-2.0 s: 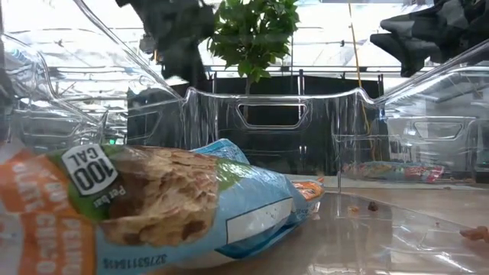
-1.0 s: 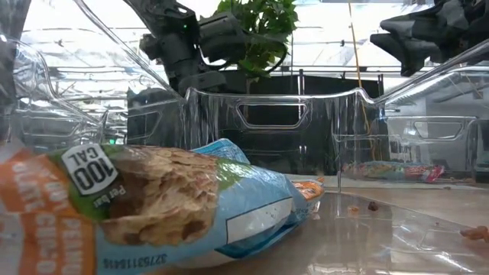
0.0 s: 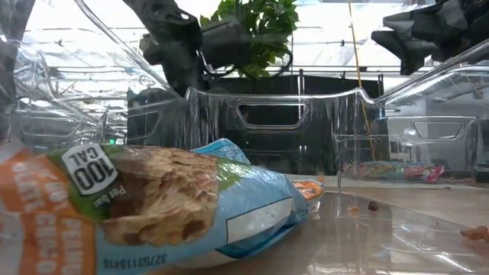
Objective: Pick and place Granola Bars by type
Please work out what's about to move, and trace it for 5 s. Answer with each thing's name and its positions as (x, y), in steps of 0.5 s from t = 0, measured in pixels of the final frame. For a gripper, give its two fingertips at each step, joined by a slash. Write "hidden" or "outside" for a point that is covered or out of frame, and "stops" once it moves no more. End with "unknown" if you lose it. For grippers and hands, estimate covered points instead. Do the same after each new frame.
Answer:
blue and orange granola bar: hidden (238, 173) (241, 168) (241, 136) (251, 101) (247, 61) (225, 25) (188, 27) (153, 0) hidden (189, 30)
left gripper: (203, 171)/(234, 168) (212, 173)/(226, 171) (214, 171)/(223, 170) (215, 140)/(224, 136) (223, 108)/(233, 102) (228, 65)/(236, 59) (207, 30)/(215, 24) (176, 34)/(183, 27) (144, 3)/(151, 0) (115, 0)/(124, 0) (180, 36)/(188, 31)

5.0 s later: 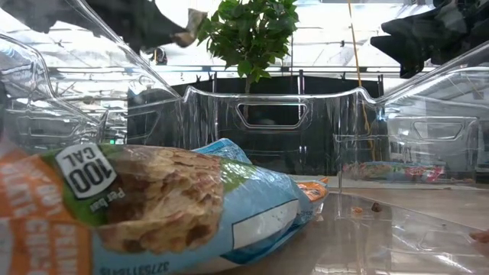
blue and orange granola bar: (189, 30) (167, 50) hidden hidden (241, 21) (261, 74) (307, 163) stops
left gripper: (180, 36)/(188, 31) (158, 43)/(165, 39) (149, 0)/(159, 0) (180, 0)/(191, 0) (212, 15)/(225, 7) (231, 76)/(251, 65) (213, 103)/(267, 79) (204, 68)/(250, 63) (186, 97)/(226, 91) (167, 141)/(201, 130) (158, 134)/(195, 122)

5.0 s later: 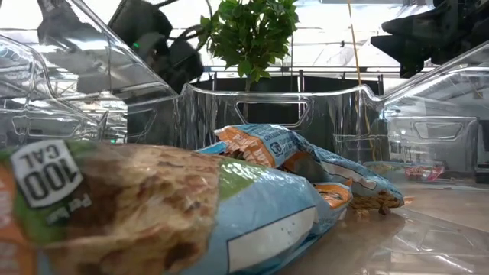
left gripper: (158, 134)/(195, 122) (131, 127)/(168, 115) (146, 133)/(182, 121) (171, 150)/(206, 139) (175, 167)/(209, 158) (179, 168)/(209, 160) (182, 168)/(204, 162) (185, 168)/(200, 164) (184, 159)/(210, 151) (186, 124)/(223, 110) (174, 87)/(220, 71)

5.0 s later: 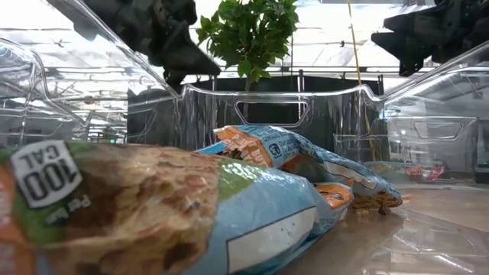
blue and orange granola bar: hidden hidden hidden hidden hidden (241, 7) (235, 16) (294, 92) (307, 147) (304, 154) (303, 155)
left gripper: (174, 87)/(220, 71) (177, 122)/(215, 110) (185, 167)/(217, 159) (196, 161)/(213, 156) (209, 97)/(219, 92) (218, 12)/(229, 7) (210, 16)/(222, 15) (213, 86)/(237, 77) (200, 92)/(255, 79) (194, 40)/(241, 22) (164, 86)/(206, 71)

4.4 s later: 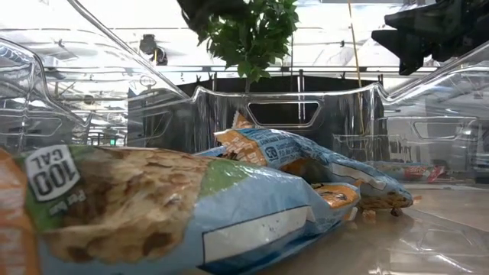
yellow granola bar: hidden hidden hidden hidden hidden hidden (159, 124) (154, 8) (118, 5) (84, 56) (63, 87)
left gripper: (200, 31)/(248, 12) (170, 77)/(213, 61) (140, 123)/(178, 110) (123, 157)/(155, 147) (128, 168)/(150, 161) (133, 169)/(144, 165) (143, 131)/(152, 126) (132, 18)/(140, 11) (92, 12)/(101, 6) (55, 60)/(66, 52) (20, 102)/(33, 94)

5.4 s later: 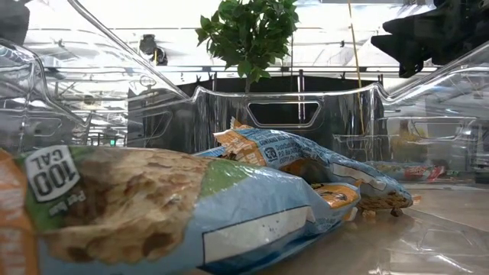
left gripper: (0, 126)/(17, 118) (4, 144)/(40, 136) (0, 145)/(31, 137) (29, 98)/(65, 95) (57, 50)/(99, 53) (56, 59)/(101, 55) (70, 66)/(116, 53) (90, 85)/(135, 70) (111, 122)/(151, 109) (139, 148)/(174, 137) (158, 163)/(192, 154)

